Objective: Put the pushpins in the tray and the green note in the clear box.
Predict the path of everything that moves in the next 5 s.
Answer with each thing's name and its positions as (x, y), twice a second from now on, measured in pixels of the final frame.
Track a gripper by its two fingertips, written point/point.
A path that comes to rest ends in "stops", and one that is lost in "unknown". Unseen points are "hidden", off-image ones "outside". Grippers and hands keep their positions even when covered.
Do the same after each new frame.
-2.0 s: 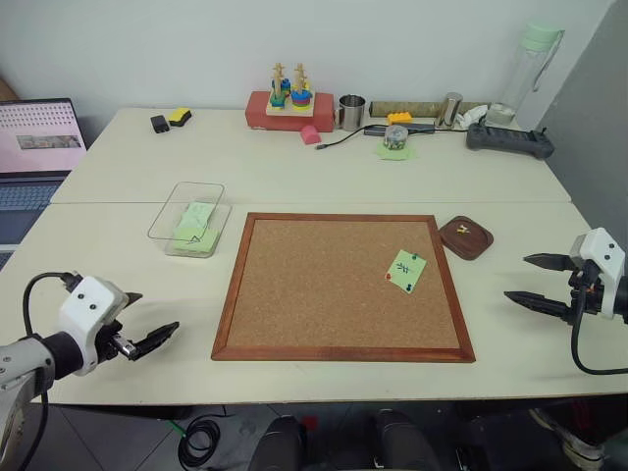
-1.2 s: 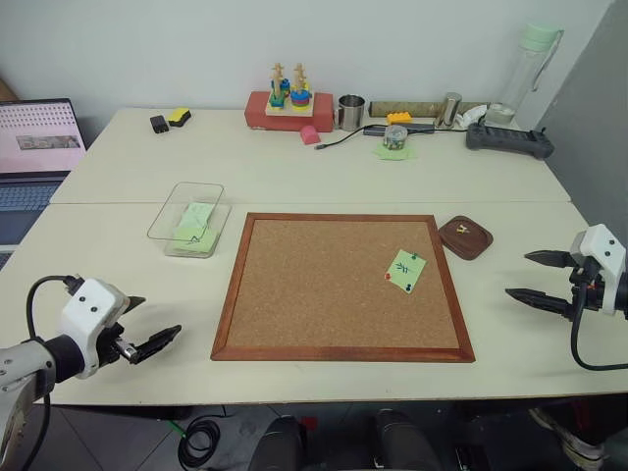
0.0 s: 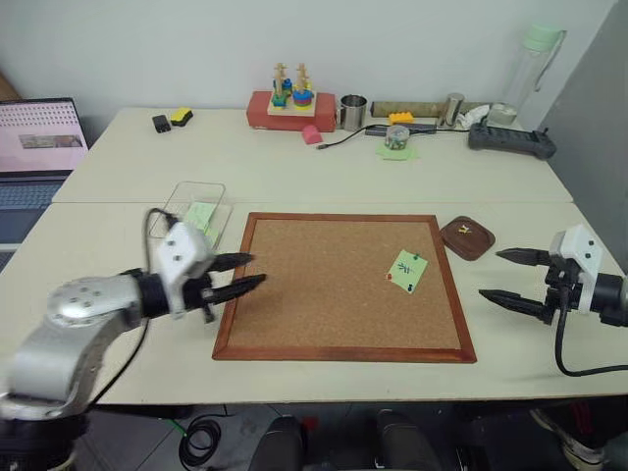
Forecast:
green pushpin: (414, 257) (414, 257) (414, 257) (414, 257) (411, 256) (423, 251) (452, 241) (469, 233) stops
left gripper: (255, 257)/(267, 277) (341, 286)/(343, 288) stops
right gripper: (496, 253)/(478, 290) (446, 235)/(425, 268) (425, 238)/(404, 265) (416, 246)/(405, 260) (410, 254)/(408, 257) (422, 249)/(420, 252) (452, 239)/(450, 242) (466, 232)/(460, 240) (442, 243)/(428, 267) (413, 271)/(402, 293) (408, 280)/(402, 291)

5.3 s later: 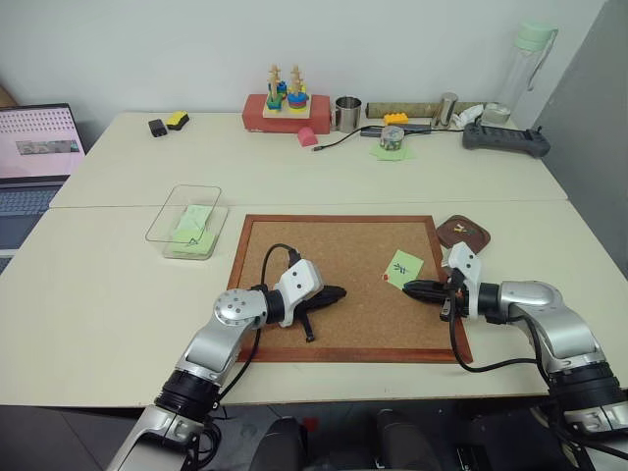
blue pushpin: (405, 287) (423, 271) (444, 252) (460, 236) stops
red pushpin: (387, 277) (387, 277) (387, 277) (387, 277) (387, 277) (387, 277) (385, 277) (383, 271) (375, 272) (365, 280) (358, 287)
green note: (404, 271) (403, 271) (402, 271) (401, 271) (401, 271) (401, 271) (401, 270) (399, 261) (389, 252) (375, 253) (366, 254)
left gripper: (344, 289)/(346, 292) (345, 290)/(347, 293) (345, 290)/(347, 293) (345, 290)/(347, 293) (345, 290)/(347, 293) (344, 290)/(346, 293) (344, 290)/(346, 293) (340, 284)/(344, 288) (336, 267)/(346, 272) (344, 260)/(366, 264) (351, 255)/(377, 259)
right gripper: (404, 285)/(402, 289) (422, 269)/(420, 273) (444, 250)/(441, 253) (463, 233)/(456, 237) (428, 248)/(421, 259) (393, 264)/(385, 280) (384, 271)/(380, 281) (382, 268)/(380, 273) (375, 268)/(372, 274) (364, 276)/(363, 283) (356, 282)/(357, 288)

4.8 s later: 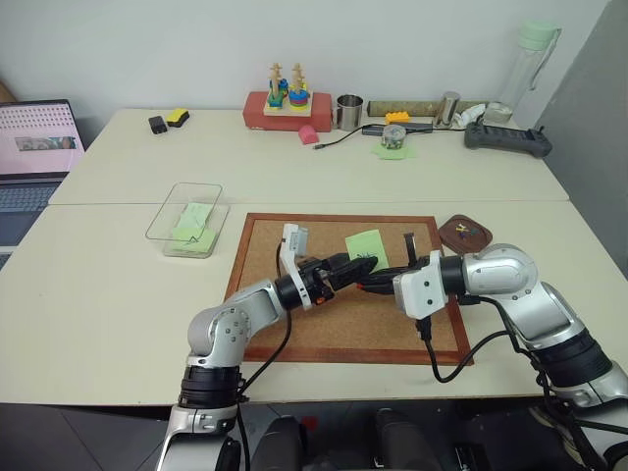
red pushpin: (359, 286) (358, 287) (357, 283) (417, 243) (461, 228) hidden hidden hidden hidden hidden hidden
green note: (367, 253) (365, 255) (361, 257) (356, 254) (360, 255) (344, 244) (287, 217) (159, 184) (169, 205) (190, 222) (191, 221)
left gripper: (349, 255)/(378, 259) (358, 256)/(373, 259) (361, 256)/(365, 258) (356, 253)/(360, 254) (360, 254)/(364, 255) (345, 243)/(348, 244) (288, 217)/(291, 218) (159, 183)/(163, 185) (156, 193)/(167, 196) (140, 183)/(179, 195) (119, 202)/(161, 232)
right gripper: (357, 281)/(358, 287) (355, 282)/(357, 288) (354, 279)/(356, 286) (415, 240)/(415, 244) (463, 226)/(459, 230) (449, 209)/(439, 224) (416, 178)/(401, 207) (379, 181)/(370, 213) (376, 200)/(370, 233) (379, 201)/(372, 235) (430, 218)/(421, 250)

